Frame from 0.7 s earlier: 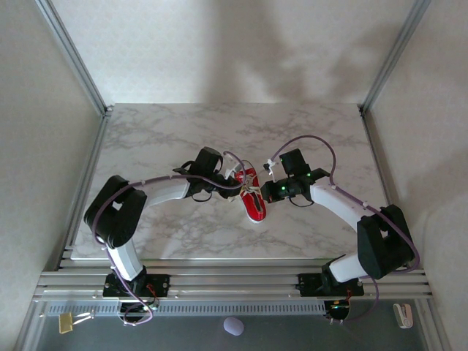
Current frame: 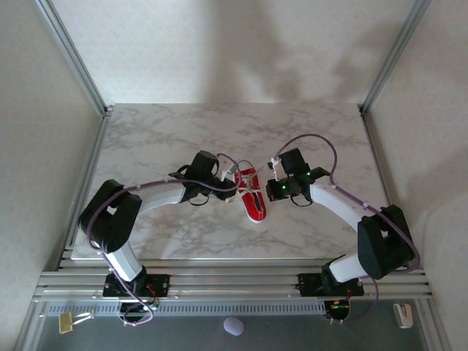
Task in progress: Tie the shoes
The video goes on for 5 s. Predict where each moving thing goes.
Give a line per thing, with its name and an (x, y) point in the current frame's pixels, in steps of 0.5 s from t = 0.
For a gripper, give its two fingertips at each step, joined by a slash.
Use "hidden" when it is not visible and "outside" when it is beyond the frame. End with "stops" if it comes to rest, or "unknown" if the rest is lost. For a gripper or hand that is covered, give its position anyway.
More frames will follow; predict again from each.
robot's left gripper: (237, 189)/(237, 189) (231, 183)/(231, 183) (223, 180)/(223, 180) (228, 183)/(228, 183) (230, 184)/(230, 184) (230, 186)/(230, 186) (230, 186)/(230, 186) (228, 184)/(228, 184) stops
robot's right gripper: (269, 192)/(269, 192) (271, 191)/(271, 191) (278, 189)/(278, 189) (266, 188)/(270, 188) (243, 177)/(248, 177) (237, 179)/(245, 180) (241, 183)/(243, 183) (244, 180)/(244, 180) (252, 182)/(252, 182) (254, 177)/(254, 177) (253, 176)/(253, 176)

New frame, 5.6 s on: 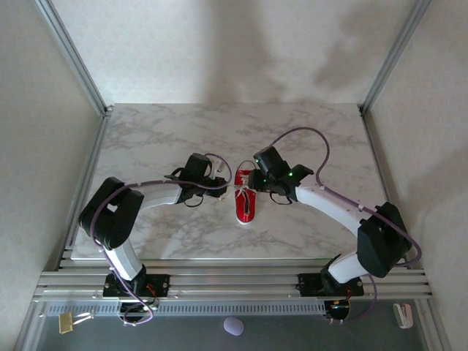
robot's left gripper: (226, 186)/(226, 186) (226, 186)/(226, 186) (226, 186)/(226, 186) (225, 186)/(225, 186) (223, 186)/(223, 186) (222, 185)/(222, 185) (223, 185)/(224, 186) (181, 157)/(205, 156) (130, 182)/(158, 176) (119, 180)/(146, 174) (127, 173)/(153, 169)
robot's right gripper: (253, 181)/(263, 182) (244, 190)/(254, 187) (247, 188)/(249, 187) (252, 185)/(252, 185) (257, 185)/(257, 185) (259, 187)/(259, 187) (258, 189)/(259, 188) (274, 166)/(301, 166) (324, 181)/(350, 189) (314, 176)/(340, 180) (307, 174)/(331, 176)

